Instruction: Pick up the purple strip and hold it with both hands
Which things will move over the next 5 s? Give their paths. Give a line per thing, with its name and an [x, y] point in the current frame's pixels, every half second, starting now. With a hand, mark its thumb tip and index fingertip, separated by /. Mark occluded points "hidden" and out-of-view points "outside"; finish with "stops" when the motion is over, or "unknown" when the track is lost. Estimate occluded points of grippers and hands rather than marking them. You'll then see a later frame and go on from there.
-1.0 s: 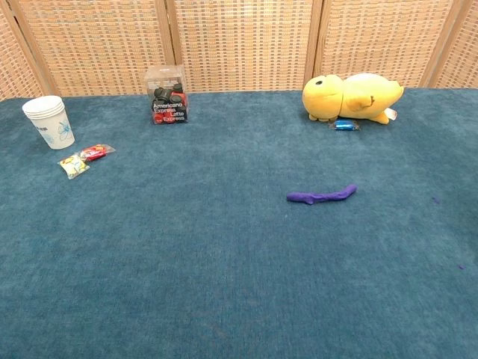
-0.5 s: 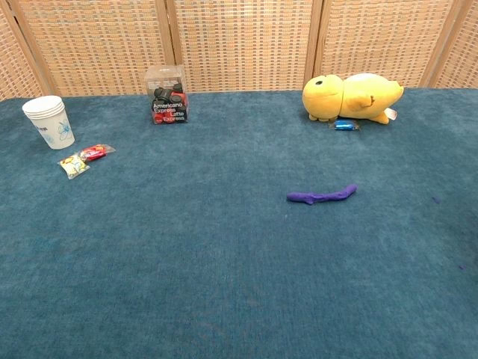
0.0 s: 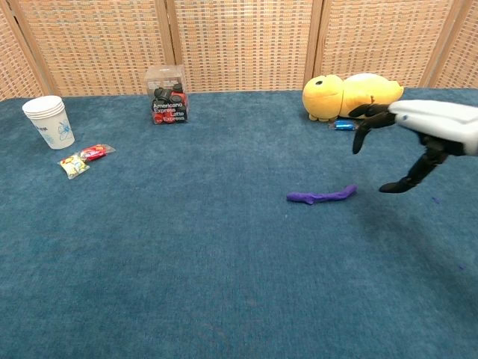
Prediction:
purple clay strip: [322, 197] [322, 197] [322, 197] [320, 194] [322, 194] [320, 195] [316, 192] [305, 173] [296, 150] [278, 127] [248, 114]
left robot hand: outside outside outside outside outside outside outside outside outside [23, 110]/[46, 67] [137, 117]/[154, 75]
right robot hand: [381, 189]/[355, 152] [347, 202]/[329, 177] [346, 201]/[335, 185] [338, 196]/[329, 185] [341, 196]/[334, 187] [337, 193]/[332, 187] [333, 185]/[328, 183] [323, 166]/[317, 164] [315, 149]/[309, 145] [298, 130]/[293, 124] [268, 116]/[262, 110]

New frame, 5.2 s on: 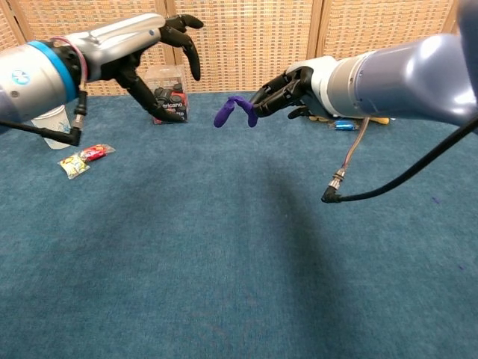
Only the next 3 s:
purple clay strip: [236, 108] [229, 111] [232, 113] [233, 116] stops
left robot hand: [183, 120]/[197, 79] [211, 124]/[220, 98] [223, 130]/[227, 105] [223, 132]/[226, 109] [220, 129]/[222, 112] [217, 125]/[218, 112] [211, 114]/[212, 102]
right robot hand: [255, 110]/[250, 104] [245, 112]/[240, 106] [246, 114]/[241, 108] [248, 116]/[242, 111] [251, 120]/[245, 115] [255, 124]/[250, 119] [261, 129]/[256, 123]

